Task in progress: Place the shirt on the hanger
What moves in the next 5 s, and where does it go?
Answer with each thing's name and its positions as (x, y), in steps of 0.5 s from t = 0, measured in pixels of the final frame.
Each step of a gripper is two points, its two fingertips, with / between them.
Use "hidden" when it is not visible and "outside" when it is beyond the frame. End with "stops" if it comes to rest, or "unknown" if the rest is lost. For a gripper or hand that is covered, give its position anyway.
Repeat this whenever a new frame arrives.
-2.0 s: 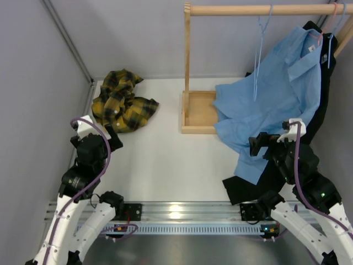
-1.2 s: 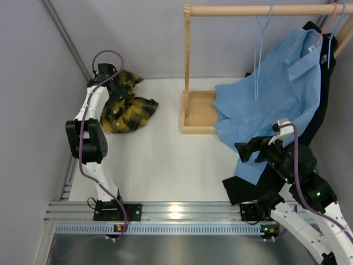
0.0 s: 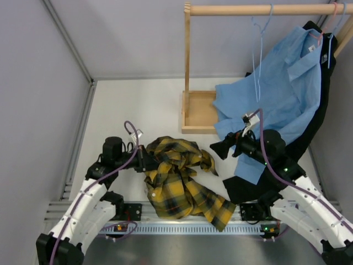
yellow and black plaid shirt: (183, 182) (183, 180) (182, 178) (177, 146) (176, 158) (177, 164) (178, 165) (178, 165) (178, 165) (178, 165) (178, 168)
robot's left gripper: (162, 166)/(162, 166) (163, 166)/(163, 166) (162, 162)/(162, 162) (162, 143)/(170, 149) (145, 149)/(161, 151) (166, 133)/(186, 137) (197, 126)/(215, 136) (190, 140)/(201, 146) (194, 143)/(194, 143) (175, 150)/(175, 150) (170, 156)/(170, 156)
robot's right gripper: (210, 145)/(225, 137) (199, 150)/(211, 147) (193, 143)/(193, 143) (195, 101)/(195, 100) (195, 172)/(196, 172) (193, 165)/(206, 154) (219, 156)/(236, 151) (220, 158)/(237, 153) (220, 159)/(238, 154) (210, 148)/(225, 145) (194, 154)/(204, 146)

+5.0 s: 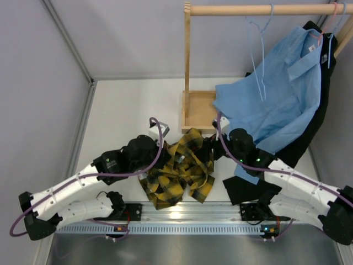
yellow and black plaid shirt: (178, 168) (178, 168) (175, 166) (178, 160) (178, 158) (178, 158) (177, 159) (176, 160) (174, 162) (175, 166) (175, 166)
robot's left gripper: (170, 156)/(170, 156) (171, 156)/(171, 156) (150, 127)/(171, 136) (169, 132)/(181, 139) (170, 137)/(180, 140) (168, 137)/(175, 138) (166, 134)/(167, 134) (166, 132)/(166, 132) (164, 138)/(164, 138) (164, 147)/(164, 147) (164, 149)/(164, 149)
robot's right gripper: (194, 152)/(205, 145) (191, 160)/(198, 152) (188, 135)/(189, 135) (193, 121)/(193, 121) (192, 119)/(193, 118) (193, 117)/(193, 117) (194, 121)/(194, 121) (204, 121)/(214, 116) (251, 79)/(272, 77) (251, 82)/(260, 81) (256, 80)/(259, 80)

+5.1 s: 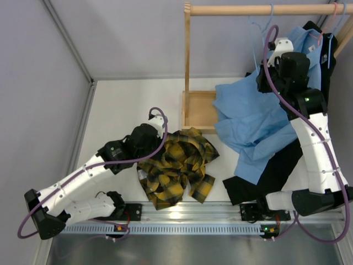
yellow and black plaid shirt: (175, 166) (175, 166) (174, 165) (172, 162) (171, 160) (171, 160) (165, 156) (163, 155) (155, 143) (160, 145) (161, 141)
light blue wire hanger: (261, 51) (261, 49) (261, 50) (237, 97) (205, 139) (199, 144) (190, 150) (178, 141) (170, 118) (178, 120) (178, 121)
robot's left gripper: (164, 150)/(164, 150) (164, 150)/(165, 150) (163, 145)/(163, 145) (156, 130)/(156, 130) (159, 129)/(159, 129) (167, 133)/(167, 133) (143, 122)/(143, 122) (157, 131)/(157, 131) (138, 90)/(138, 90) (166, 119)/(166, 119) (173, 104)/(173, 104)
robot's right gripper: (257, 79)/(260, 78) (260, 75)/(260, 75) (263, 63)/(264, 63) (247, 120)/(248, 120) (227, 163)/(227, 163) (214, 163)/(214, 163) (210, 170)/(210, 170) (196, 155)/(196, 155) (189, 122)/(189, 121) (192, 137)/(192, 136) (189, 136)/(190, 135)

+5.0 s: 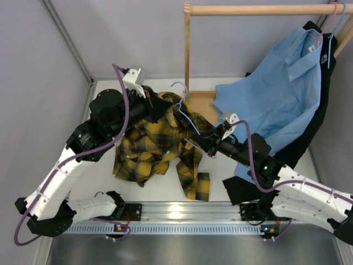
yellow and black plaid shirt: (162, 141) (163, 139) (164, 140) (164, 140) (166, 143) (166, 149) (166, 154) (166, 157) (165, 155) (165, 151) (165, 152)
light blue wire hanger: (178, 121) (182, 121) (183, 122) (188, 126) (194, 132) (195, 139) (193, 144) (186, 145) (181, 135) (178, 123) (176, 123)
robot's left gripper: (171, 102)/(171, 102) (186, 105)/(186, 105) (179, 115)/(179, 115) (173, 108)/(187, 129) (180, 91)/(187, 117) (191, 111)/(191, 130) (186, 124)/(186, 140) (178, 142)/(178, 142) (172, 134)/(172, 134) (168, 124)/(168, 124) (168, 123)/(168, 123)
robot's right gripper: (191, 136)/(191, 135) (192, 138)/(192, 137) (192, 135)/(193, 134) (196, 139)/(197, 138) (203, 143)/(203, 143) (206, 153)/(206, 152) (206, 157)/(206, 157) (205, 153)/(205, 153) (210, 146)/(222, 133) (201, 146)/(210, 141) (195, 139)/(197, 138)

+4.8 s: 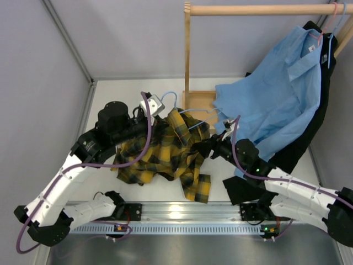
yellow and black plaid shirt: (165, 151) (165, 152) (166, 151) (167, 149) (169, 148) (173, 148) (184, 159) (189, 165) (190, 166) (187, 158) (190, 154)
light blue wire hanger: (177, 122) (175, 125) (174, 127) (173, 128) (176, 125) (184, 120) (200, 141) (207, 153) (207, 153) (211, 145) (215, 139)
robot's left gripper: (168, 124)/(168, 124) (163, 126)/(163, 126) (157, 138)/(157, 138) (154, 138)/(154, 138) (158, 122)/(158, 123) (167, 110)/(167, 110) (194, 144)/(194, 144) (197, 152)/(197, 152) (198, 150)/(198, 150) (169, 112)/(183, 130) (146, 125)/(160, 129)
robot's right gripper: (194, 143)/(202, 140) (206, 130)/(206, 130) (212, 118)/(212, 118) (213, 107)/(214, 107) (204, 120)/(204, 120) (203, 129)/(210, 124) (213, 130)/(216, 119) (212, 135)/(211, 123) (202, 131)/(201, 131) (208, 117)/(208, 116) (216, 110)/(216, 109)

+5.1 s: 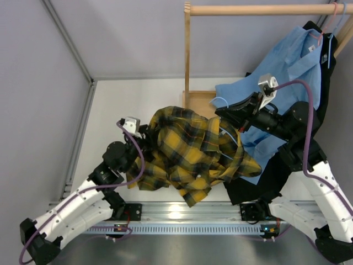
light blue wire hanger: (216, 139) (216, 138) (218, 135) (218, 132) (221, 136) (221, 138) (224, 139) (222, 143) (221, 141) (221, 138) (221, 137)
robot's left gripper: (148, 125)/(158, 128) (139, 116)/(139, 116) (138, 118)/(138, 118) (138, 105)/(158, 104) (148, 108)/(168, 112) (158, 114)/(158, 114) (146, 112)/(148, 112) (149, 109)/(167, 115) (158, 109)/(158, 109) (151, 112)/(151, 112) (158, 100)/(175, 108)
robot's right gripper: (216, 110)/(216, 110) (223, 113)/(223, 113) (229, 111)/(230, 110) (228, 108)/(228, 107) (231, 112)/(232, 111) (229, 116)/(230, 115) (234, 117)/(234, 116) (229, 121)/(230, 121) (230, 123)/(231, 123) (234, 117)/(235, 116) (231, 116)/(231, 116)

